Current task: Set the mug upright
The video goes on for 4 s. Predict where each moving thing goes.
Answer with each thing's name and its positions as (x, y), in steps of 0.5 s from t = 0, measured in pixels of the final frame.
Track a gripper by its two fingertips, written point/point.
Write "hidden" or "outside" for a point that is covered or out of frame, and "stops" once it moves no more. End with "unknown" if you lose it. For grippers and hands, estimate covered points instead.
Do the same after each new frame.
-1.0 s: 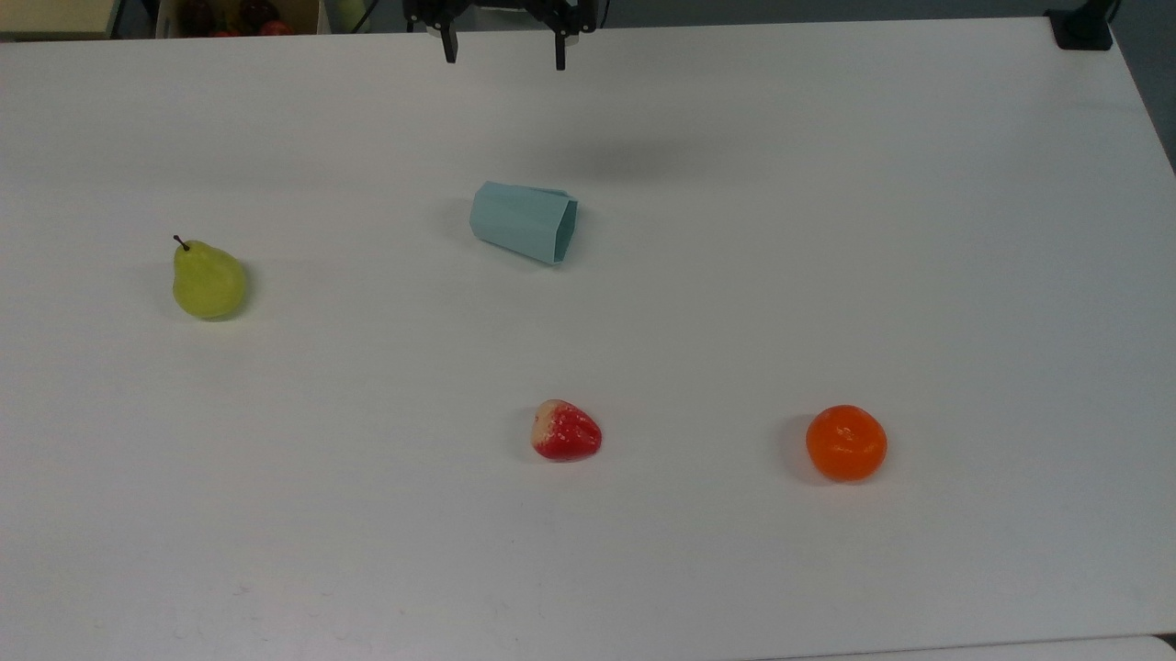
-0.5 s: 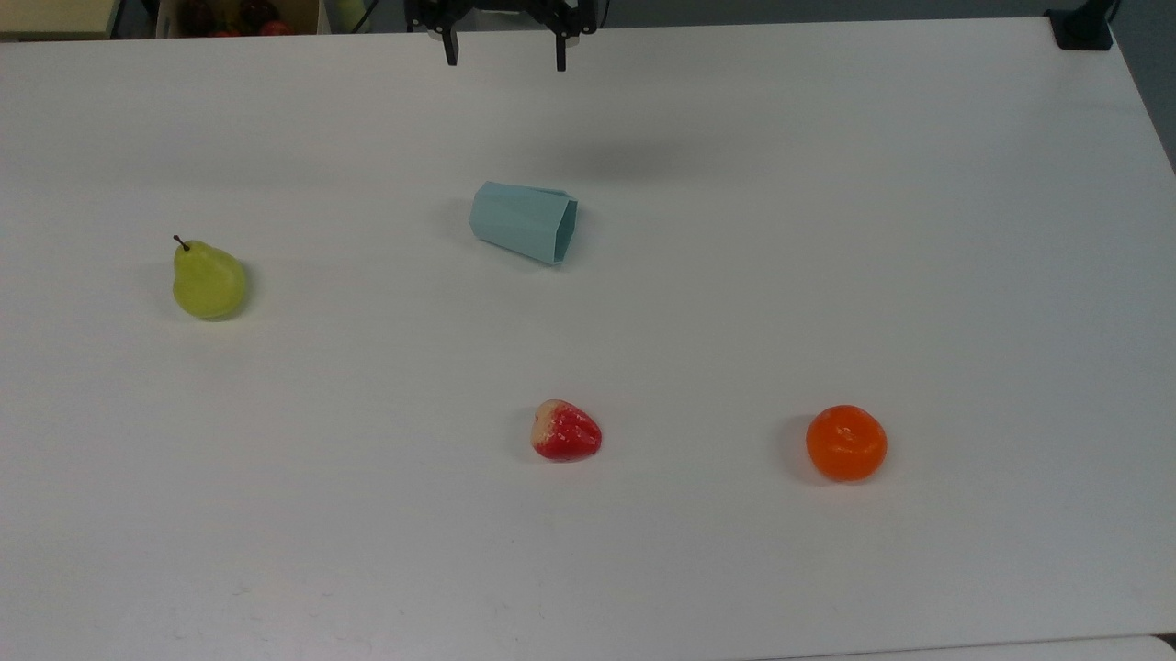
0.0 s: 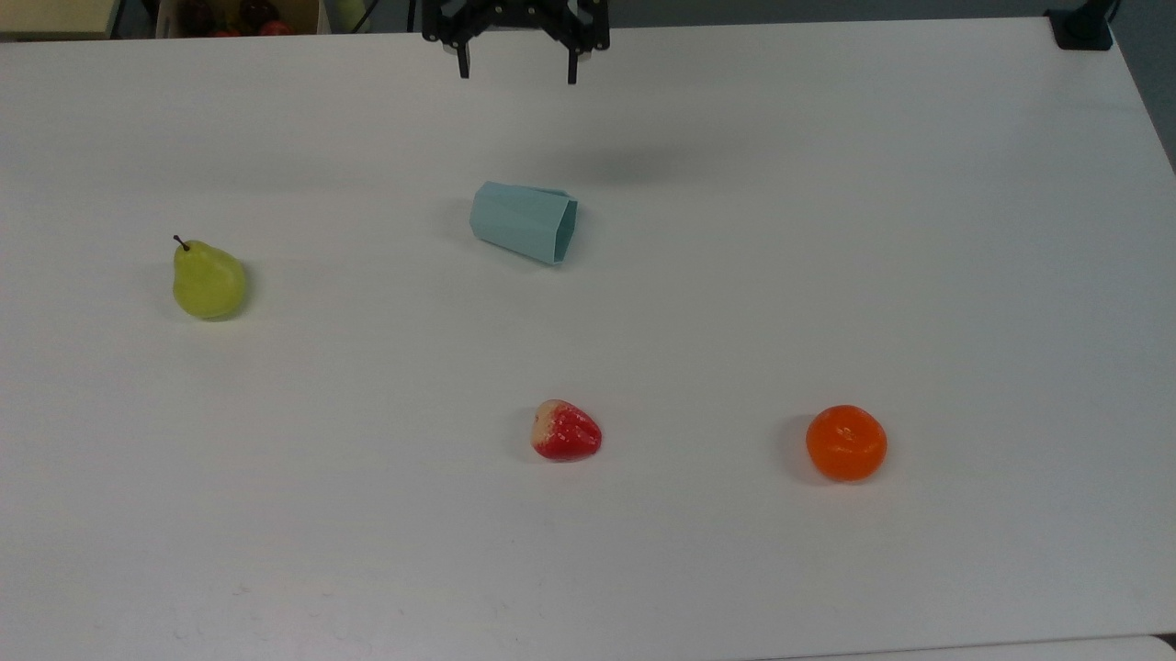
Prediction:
teal hexagonal mug: (524, 222) (524, 222) (524, 222) (524, 222) (513, 214) (518, 204) (553, 203) (620, 227) (628, 252)
gripper: (470, 70)/(566, 76) (506, 124)/(590, 147) (525, 177)/(592, 206) (510, 189)/(569, 220) (504, 192)/(526, 205) (481, 174)/(485, 176) (526, 183)/(530, 184) (590, 232)/(594, 232) (570, 246)/(595, 242)

